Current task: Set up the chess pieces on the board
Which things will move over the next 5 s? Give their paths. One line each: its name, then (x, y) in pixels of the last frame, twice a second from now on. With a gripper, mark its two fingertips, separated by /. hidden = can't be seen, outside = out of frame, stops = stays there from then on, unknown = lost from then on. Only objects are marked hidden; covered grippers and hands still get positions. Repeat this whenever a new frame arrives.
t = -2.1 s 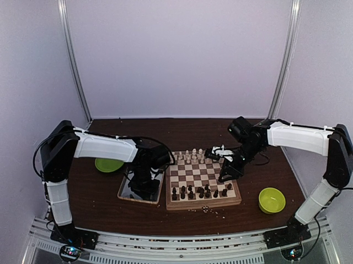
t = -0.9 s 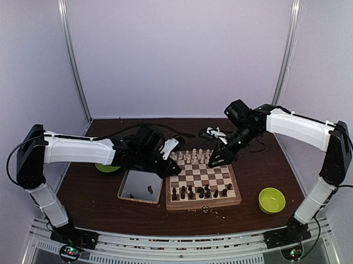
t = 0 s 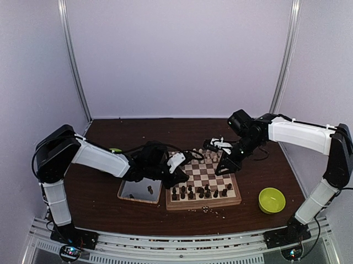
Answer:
black chess rook: hidden hidden (180, 179) (180, 179) (180, 179) (180, 179) (180, 179) (184, 180) (217, 168) (230, 187) (230, 190)
robot's left gripper: (186, 178)/(187, 179) (185, 176)/(186, 178) (182, 177)/(184, 180) (179, 175)/(181, 179) (146, 139)/(156, 147) (127, 144)/(139, 147) (126, 144)/(139, 148) (127, 146)/(139, 149) (130, 150)/(142, 154) (133, 151)/(145, 155) (134, 153)/(146, 156)
robot's right gripper: (217, 174)/(218, 169) (216, 175)/(218, 170) (215, 176)/(217, 172) (214, 175)/(216, 170) (192, 165)/(194, 159) (183, 179)/(185, 172) (179, 178)/(181, 172) (182, 178)/(183, 176) (217, 162)/(218, 159) (232, 185)/(232, 182) (230, 189)/(231, 186)

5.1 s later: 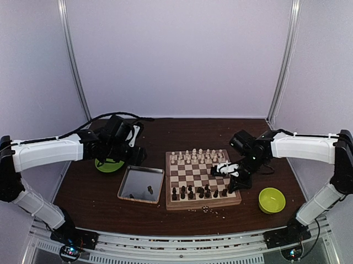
black chess pawn: (131, 196) (131, 196) (131, 196) (131, 196) (131, 196) (131, 196) (133, 196) (147, 187) (171, 162) (179, 172) (179, 178)
robot's left gripper: (134, 153)/(146, 156) (135, 153)/(146, 157) (133, 156)/(144, 160) (132, 180)/(141, 184) (124, 193)/(132, 196) (128, 196)/(132, 198) (133, 195)/(134, 196) (145, 188)/(146, 188) (170, 159)/(171, 160) (181, 173)/(182, 174) (179, 179)/(180, 180)
robot's right gripper: (231, 190)/(231, 187) (230, 192)/(230, 189) (233, 192)/(233, 185) (236, 182)/(238, 176) (237, 178)/(239, 172) stops

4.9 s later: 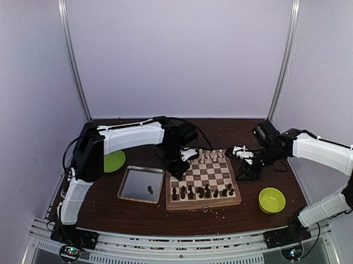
black chess pawn: (179, 178) (179, 178) (179, 178) (179, 178) (179, 178) (180, 178) (192, 174) (214, 178) (218, 184) (221, 187) (221, 187)
robot's left gripper: (179, 178)/(180, 179) (177, 169)/(182, 175) (140, 150)/(148, 154) (126, 154)/(139, 159) (126, 154)/(139, 159) (127, 155)/(139, 159) (128, 157)/(140, 161) (130, 160)/(142, 164) (131, 161)/(142, 165) (132, 163)/(143, 167) (134, 166)/(144, 170)
robot's right gripper: (236, 179)/(238, 173) (234, 170)/(236, 164) (206, 163)/(208, 156) (183, 175)/(184, 167) (181, 179)/(182, 172) (180, 179)/(180, 175) (187, 177)/(188, 175) (215, 177)/(215, 176) (218, 183)/(218, 181) (221, 188)/(222, 186) (221, 185)/(222, 181)

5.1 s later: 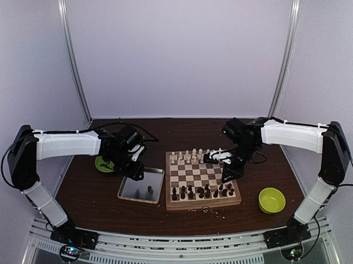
black chess pawn: (150, 190) (150, 190) (150, 190) (150, 190) (150, 190) (150, 190) hidden hidden hidden hidden (183, 150)
robot's left gripper: (133, 174)/(143, 178) (138, 180)/(145, 186) (149, 179)/(149, 187) (152, 182)/(152, 190) (153, 186)/(152, 193) (152, 187)/(151, 195) (151, 190)/(150, 195) (148, 191)/(148, 196) (149, 192)/(148, 195) (162, 163)/(163, 165) (182, 153)/(184, 155)
robot's right gripper: (223, 181)/(224, 177) (227, 178)/(228, 173) (228, 175)/(229, 170) (228, 174)/(229, 170) (228, 175)/(229, 171) (228, 175)/(229, 171) (228, 175)/(229, 171) (228, 175)/(229, 171) (228, 175)/(229, 171) (227, 147)/(228, 142) (205, 145)/(206, 143)

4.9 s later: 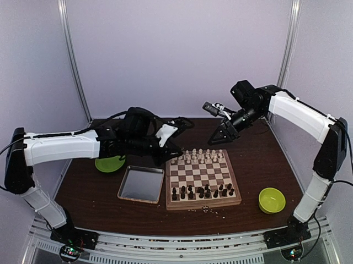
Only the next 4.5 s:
black chess pawn: (183, 150) (189, 150) (190, 150) (190, 151) (210, 169) (215, 183) (215, 186) stops
robot's left gripper: (180, 151)/(182, 154) (186, 151)/(188, 153) (188, 150)/(189, 153) (182, 143)/(193, 159) (161, 143)/(176, 158) (160, 144)/(176, 157) (161, 145)/(177, 158) (162, 146)/(177, 158) (162, 147)/(177, 159) (138, 131)/(158, 143)
robot's right gripper: (209, 144)/(210, 141) (192, 150)/(194, 148) (189, 149)/(190, 148) (191, 149)/(191, 149) (214, 170)/(214, 168) (217, 184)/(217, 182) (216, 187)/(216, 185) (215, 187)/(215, 185) (213, 184)/(214, 180) (228, 141)/(232, 135)

